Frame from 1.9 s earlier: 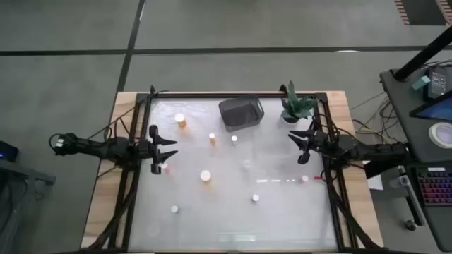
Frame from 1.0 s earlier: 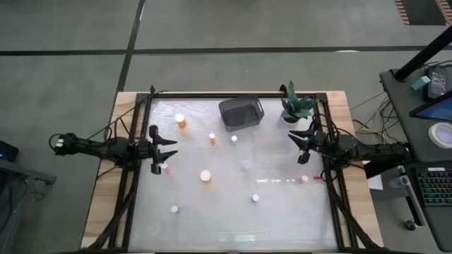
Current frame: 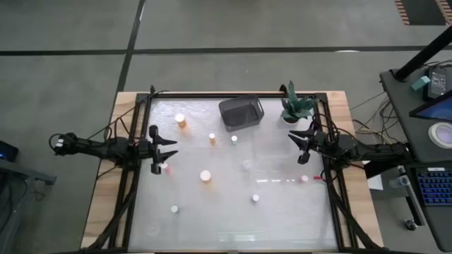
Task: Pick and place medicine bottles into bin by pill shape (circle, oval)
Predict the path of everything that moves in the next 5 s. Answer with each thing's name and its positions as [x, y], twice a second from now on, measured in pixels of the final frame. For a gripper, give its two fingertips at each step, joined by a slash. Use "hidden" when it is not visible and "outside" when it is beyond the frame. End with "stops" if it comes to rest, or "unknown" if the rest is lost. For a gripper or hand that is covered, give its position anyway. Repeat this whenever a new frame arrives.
robot's left gripper: [179, 145]/[179, 151] [179, 145]/[179, 151] [179, 145]/[179, 151] [179, 145]/[179, 151] [179, 145]/[179, 151] [179, 145]/[179, 151] [178, 144]/[179, 151] [173, 139]/[173, 146] [175, 138]/[175, 145] [170, 132]/[170, 139] [175, 125]/[178, 133]
robot's right gripper: [287, 136]/[288, 133] [287, 136]/[288, 133] [287, 136]/[288, 133] [287, 136]/[288, 133] [287, 136]/[288, 133] [287, 136]/[288, 133] [287, 136]/[288, 133] [287, 135]/[288, 133] [287, 135]/[288, 133] [294, 126]/[294, 124] [285, 127]/[285, 125]

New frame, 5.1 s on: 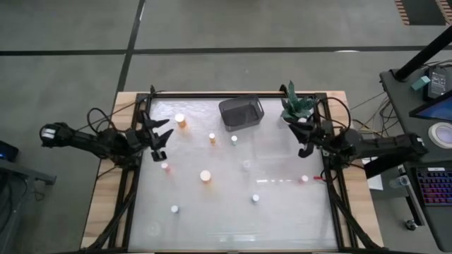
robot's right gripper: [282, 127]/[283, 124] [269, 122]/[270, 119] [249, 123]/[250, 119] [230, 132]/[231, 128] [212, 148]/[213, 145] [208, 164]/[208, 161] [205, 177]/[205, 172] [203, 186]/[202, 171] [203, 184]/[203, 168] [203, 183]/[203, 168] [203, 180]/[203, 171]

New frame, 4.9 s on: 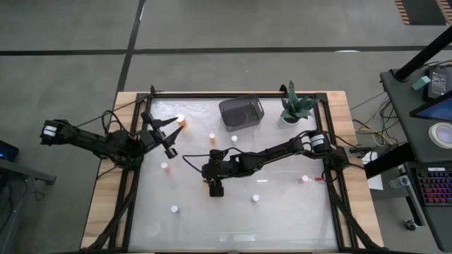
large amber medicine bottle: [206, 177] [206, 177] [211, 164] [237, 146] [253, 136] hidden hidden hidden [263, 139] stops
robot's right gripper: [203, 180]/[203, 170] [203, 180]/[204, 170] [209, 165]/[211, 155] [233, 139]/[241, 132] [261, 134]/[269, 130] [263, 134]/[271, 131] [260, 136]/[268, 133] [258, 138]/[266, 134] [257, 138]/[268, 133] [259, 137]/[268, 131] [254, 145]/[259, 136]

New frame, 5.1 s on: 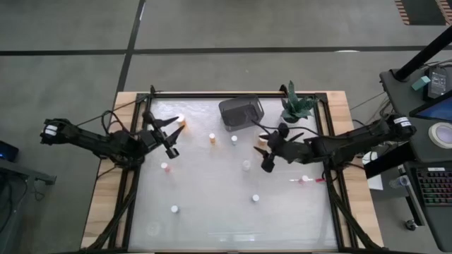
robot's left gripper: [179, 118]/[184, 124] [188, 123]/[192, 129] [192, 124]/[195, 130] [198, 124]/[202, 130] [210, 124]/[214, 130] [214, 121]/[217, 127] [216, 126]/[219, 131] [209, 134]/[211, 140] [210, 131]/[210, 140] stops
robot's right gripper: [254, 147]/[258, 137] [272, 144]/[274, 133] [289, 144]/[289, 132] [298, 142]/[298, 130] [294, 146]/[295, 134] [293, 136]/[296, 126] [298, 130]/[302, 119] stops

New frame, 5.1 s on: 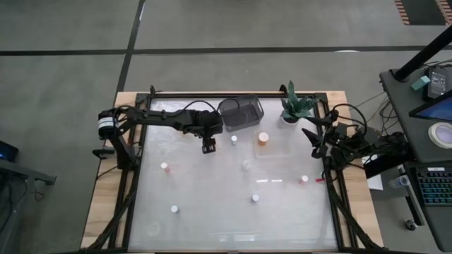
small amber medicine bottle: hidden hidden hidden [231, 120] [235, 110] hidden hidden hidden hidden hidden hidden
robot's left gripper: [212, 131]/[214, 139] [212, 133]/[213, 137] [217, 134]/[218, 137] [233, 115]/[234, 119] [232, 103]/[233, 106] [232, 107]/[233, 110] [228, 104]/[229, 107] [228, 105]/[229, 109] stops

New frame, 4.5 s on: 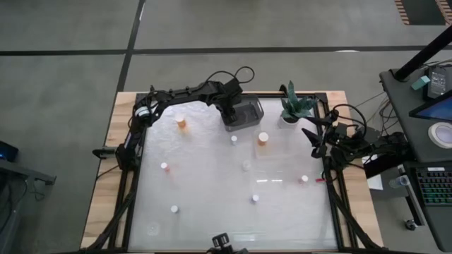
robot's left gripper: [229, 108]/[230, 112] [228, 109]/[230, 113] [228, 106]/[231, 113] [233, 108]/[236, 117] [227, 149]/[227, 160] [209, 148]/[208, 159] [195, 139]/[196, 150] [191, 138]/[192, 149] stops
robot's right gripper: [298, 130]/[302, 120] [298, 130]/[302, 120] [298, 130]/[302, 120] [298, 130]/[302, 119] [298, 130]/[302, 119] [298, 129]/[300, 120] [288, 128]/[291, 118] [266, 131]/[271, 120] [243, 138]/[248, 126] [226, 147]/[231, 136] [224, 144]/[230, 135]

